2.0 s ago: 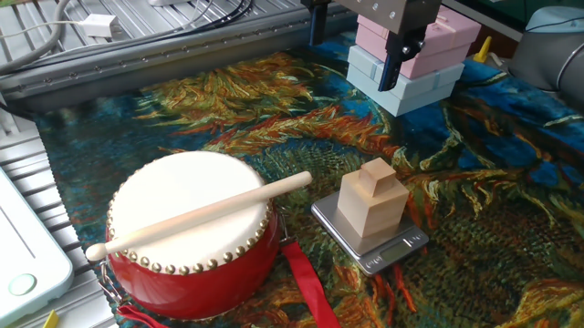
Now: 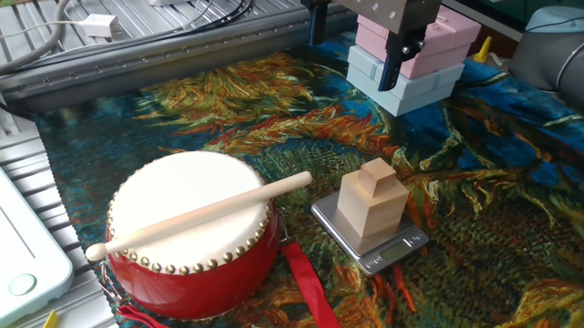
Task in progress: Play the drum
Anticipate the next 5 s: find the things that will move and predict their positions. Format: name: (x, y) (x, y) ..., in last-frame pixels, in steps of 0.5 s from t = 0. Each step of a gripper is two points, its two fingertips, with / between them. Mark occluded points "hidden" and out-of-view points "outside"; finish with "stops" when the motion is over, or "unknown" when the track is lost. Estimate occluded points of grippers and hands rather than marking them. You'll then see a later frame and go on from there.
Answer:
gripper: (391, 77)/(322, 38) (392, 77)/(322, 38) (391, 77)/(322, 38) (355, 57)/(352, 54) (354, 56)/(351, 54) (356, 57)/(352, 54) (354, 57)/(350, 55) (352, 55)/(349, 52) (354, 51)/(350, 48) (360, 46)/(357, 43) (366, 37)/(364, 33)

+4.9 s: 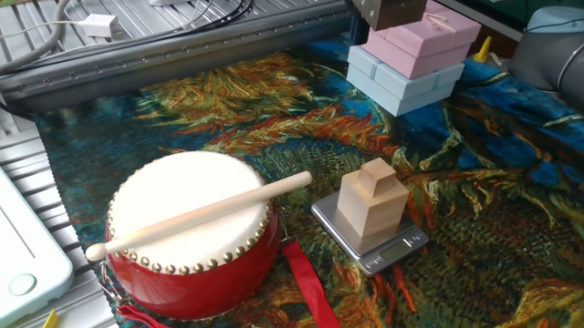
gripper: (366, 33)/(364, 29) (365, 47)/(363, 44) (361, 52)/(358, 49) (348, 52)/(346, 49) (322, 41)/(319, 37) (295, 39)/(293, 35) (277, 40)/(275, 36) (270, 50)/(267, 46) (265, 69)/(262, 64) (253, 94)/(250, 90) (250, 111)/(242, 96)

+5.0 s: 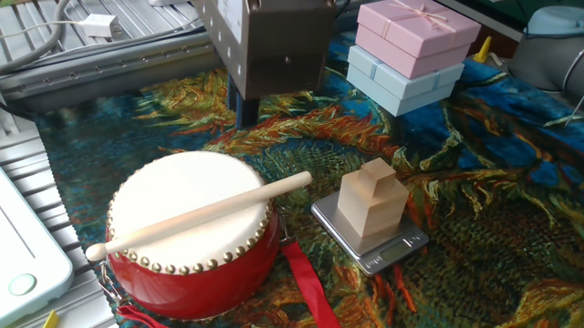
gripper: (250, 111)/(242, 96) (255, 141)/(237, 111) (250, 149)/(240, 134) (253, 151)/(243, 137) (257, 152)/(248, 138) (266, 139)/(255, 125) (279, 136)/(268, 122) (291, 146)/(279, 133) (294, 151)/(283, 138) (289, 162)/(278, 149) (288, 172)/(269, 149)

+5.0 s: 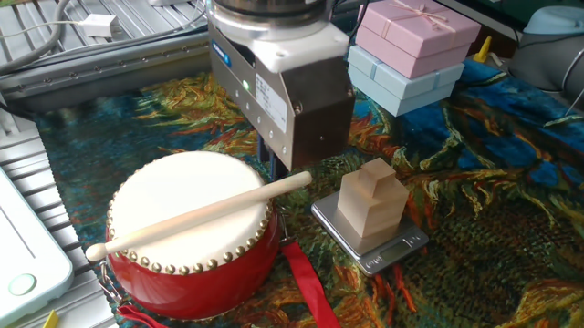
wooden drumstick: (201, 215) (201, 215) (201, 215) (201, 215) (200, 215) (199, 217) (198, 216) (196, 214) (193, 207) (192, 195) (194, 179)
gripper: (284, 166)/(273, 152) (289, 180)/(267, 154) (289, 194)/(268, 167) (288, 203)/(267, 176) (286, 209)/(265, 182) (275, 199)/(272, 194) (271, 197)/(268, 193) (271, 189)/(268, 185) (268, 183)/(265, 178) (266, 173)/(263, 169) (270, 154)/(267, 150)

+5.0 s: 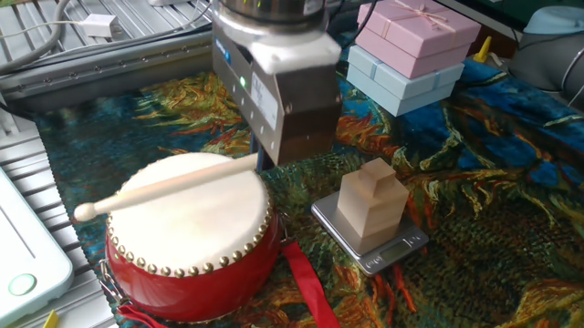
wooden drumstick: (194, 179) (215, 157) (237, 141) (255, 138) (262, 148) (258, 175) (251, 184) (250, 167) (246, 130) (240, 128) (231, 137)
gripper: (270, 155)/(267, 150) (285, 132)/(282, 128) (308, 117)/(305, 112) (326, 112)/(323, 108) (331, 116)/(328, 112) (326, 146)/(323, 142) (313, 191)/(311, 187) (316, 176)/(313, 172) (321, 131)/(318, 127) (323, 112)/(319, 108) (319, 116)/(315, 112)

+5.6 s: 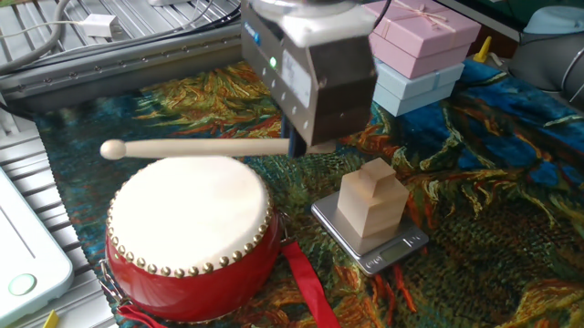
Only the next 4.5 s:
wooden drumstick: (220, 147) (208, 161) (200, 174) (188, 183) (182, 193) (177, 201) (177, 205) (177, 216) (183, 231) (183, 231)
gripper: (301, 142)/(298, 137) (291, 155)/(288, 150) (282, 167)/(279, 163) (273, 175)/(270, 170) (267, 185)/(264, 181) (265, 192)/(262, 187) (264, 194)/(261, 189) (264, 204)/(256, 189) (264, 205)/(255, 190) (266, 195)/(256, 180)

